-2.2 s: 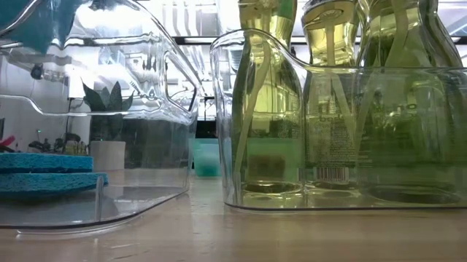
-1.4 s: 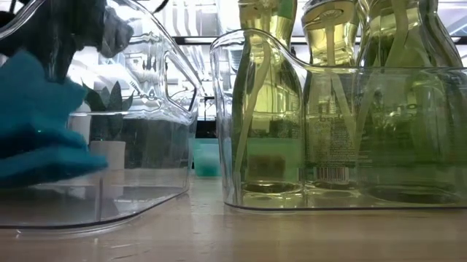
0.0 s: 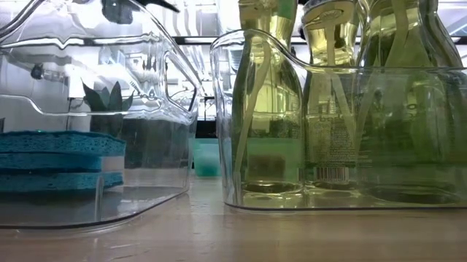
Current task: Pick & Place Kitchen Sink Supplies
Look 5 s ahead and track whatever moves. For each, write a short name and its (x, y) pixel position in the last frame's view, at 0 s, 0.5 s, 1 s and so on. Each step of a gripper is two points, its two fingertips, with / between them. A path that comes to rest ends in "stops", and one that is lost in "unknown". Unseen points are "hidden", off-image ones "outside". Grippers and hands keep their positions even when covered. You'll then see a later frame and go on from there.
blue sponge: hidden hidden hidden hidden hidden hidden (318, 4) (294, 4) (253, 2) (220, 1) hidden
robot's left gripper: (167, 8)/outside (177, 3)/outside (176, 2)/outside (175, 4)/outside (173, 6)/outside (174, 6)/outside (174, 8)/outside (181, 10)/outside outside outside outside
robot's right gripper: (288, 8)/(286, 28) (328, 67)/(325, 83) (322, 123)/(318, 134) (329, 150)/(320, 157) (328, 163)/(321, 167) (328, 167)/(328, 167) (326, 138)/(326, 138) (289, 62)/(289, 62) (236, 11)/(236, 11) (208, 4)/(208, 4) outside

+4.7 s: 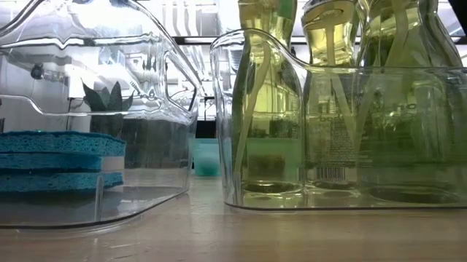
blue sponge: hidden hidden hidden hidden (73, 62) (56, 102) (51, 110) (46, 118) (42, 123) stops
robot's left gripper: outside outside outside outside (55, 43)/(58, 40) (33, 70)/(46, 62) (38, 20)/outside outside (145, 15)/(145, 15) outside (125, 40)/(125, 40)
robot's right gripper: outside outside (225, 16)/(227, 20) (232, 28)/(235, 29) (233, 29)/(235, 30) (233, 29)/(235, 30) (231, 28)/(233, 29) (216, 1)/(216, 1) (208, 8)/(208, 8) (248, 9)/(248, 9) (295, 37)/(295, 37)

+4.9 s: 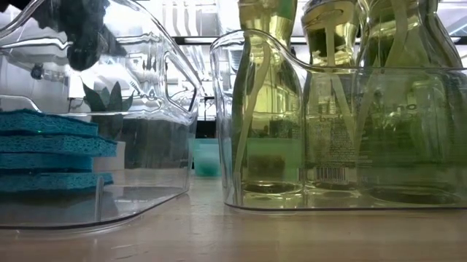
robot's left gripper: (123, 50)/(123, 50) (123, 39)/(123, 38) (114, 46)/(114, 46) (112, 63)/(112, 63) (116, 71)/(116, 71) stops
robot's right gripper: (289, 35)/(289, 35) (318, 38)/(318, 38) (333, 49)/(333, 49) (342, 71)/(342, 71) (342, 79)/(342, 79) stops

